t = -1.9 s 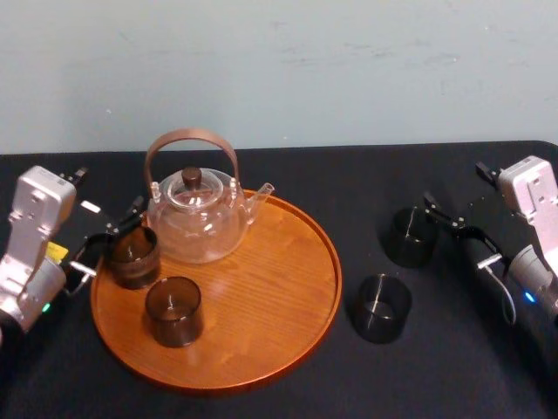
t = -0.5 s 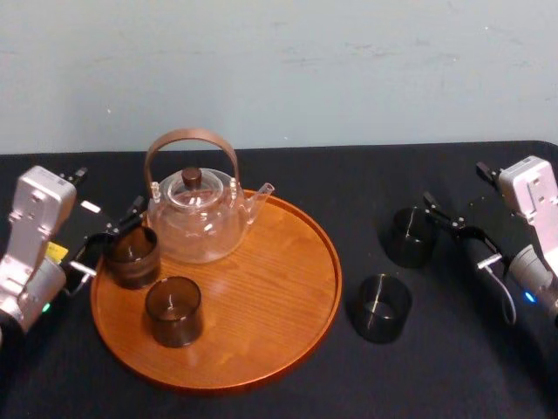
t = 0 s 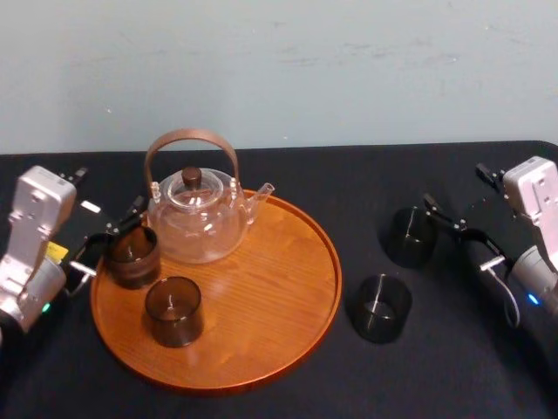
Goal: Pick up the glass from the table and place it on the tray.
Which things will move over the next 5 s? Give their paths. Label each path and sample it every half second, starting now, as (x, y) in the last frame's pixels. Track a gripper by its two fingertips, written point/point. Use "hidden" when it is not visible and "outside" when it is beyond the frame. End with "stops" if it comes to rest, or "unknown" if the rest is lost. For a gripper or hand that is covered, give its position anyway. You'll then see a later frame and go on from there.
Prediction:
robot's right gripper: (429, 194)/(479, 168) (435, 206)/(484, 181) (440, 242)/(486, 214) (434, 287)/(472, 248) (413, 319)/(445, 273) (396, 331)/(426, 284) (387, 325)/(419, 283) (384, 328)/(414, 287) (378, 323)/(408, 284) (366, 322)/(394, 283) (361, 318)/(389, 278)

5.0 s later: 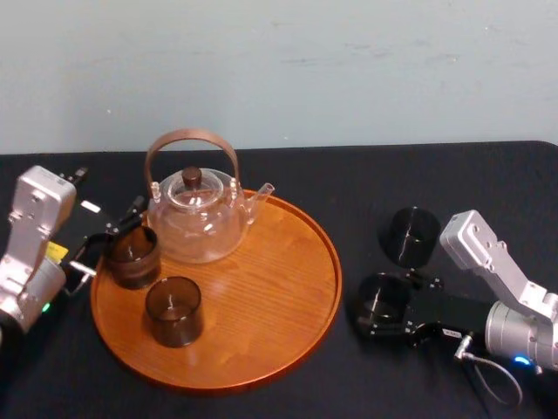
smoky glass cup: (382, 307) (383, 306) (383, 306) (385, 300) (377, 269) (328, 262) (289, 271) (270, 285) (265, 295) (263, 303) (263, 308)
robot's right gripper: (361, 318)/(389, 278) (362, 317)/(390, 279) (363, 315)/(389, 280) (364, 311)/(389, 274) (356, 281)/(381, 242) (310, 272)/(332, 229) (271, 287)/(290, 241) (249, 301)/(268, 256) (245, 309)/(264, 265) (244, 317)/(263, 274) (244, 322)/(263, 280)

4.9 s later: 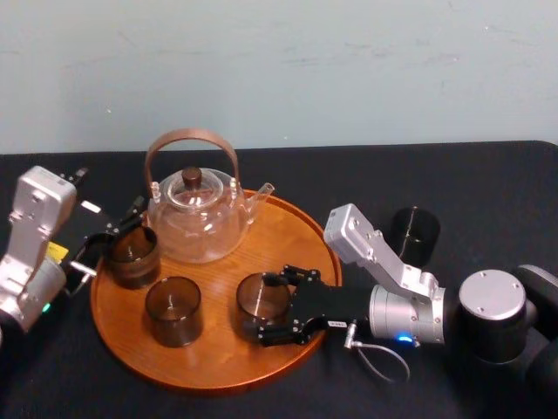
robot's right gripper: (244, 321)/(263, 279) (245, 323)/(264, 281) (244, 326)/(265, 279) (244, 325)/(265, 279) (276, 331)/(296, 283) (317, 329)/(335, 279) (356, 285)/(384, 243) (402, 250)/(440, 221) (408, 250)/(447, 225) (411, 249)/(451, 226) (406, 256)/(445, 234)

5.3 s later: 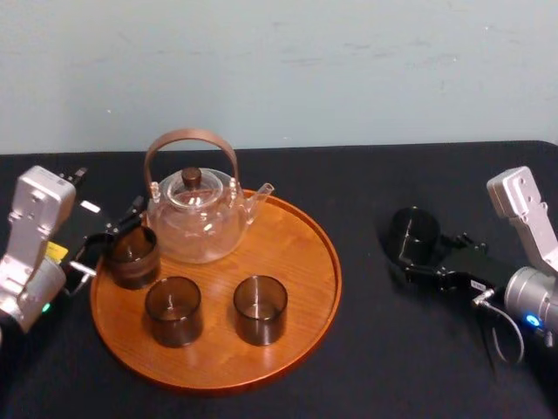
smoky glass cup: (412, 237) (411, 237) (410, 237) (410, 237) (410, 237) (412, 227) (413, 215) (390, 201) (333, 208) (296, 226) (281, 245)
robot's right gripper: (403, 259)/(442, 237) (399, 249)/(438, 229) (393, 240)/(432, 221) (387, 233)/(426, 214) (390, 232)/(425, 215) (390, 232)/(425, 215) (391, 211)/(426, 193) (366, 199)/(401, 177) (308, 206)/(340, 182) (269, 228)/(299, 200) (255, 253)/(283, 223)

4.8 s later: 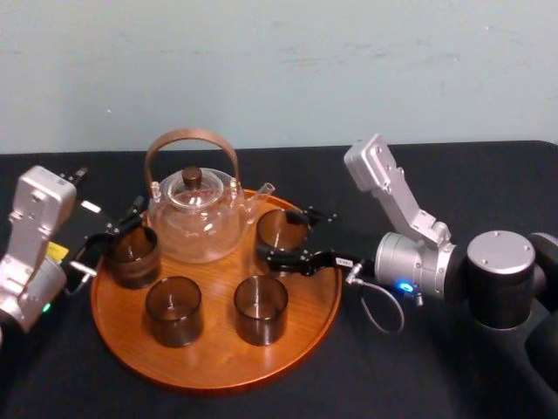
robot's right gripper: (258, 245)/(286, 215) (254, 257)/(282, 227) (258, 250)/(286, 221) (262, 242)/(290, 215) (265, 246)/(293, 219) (266, 248)/(294, 222) (265, 252)/(297, 223) (265, 252)/(296, 223) (283, 255)/(314, 226) (319, 254)/(350, 224) (363, 210)/(401, 183)

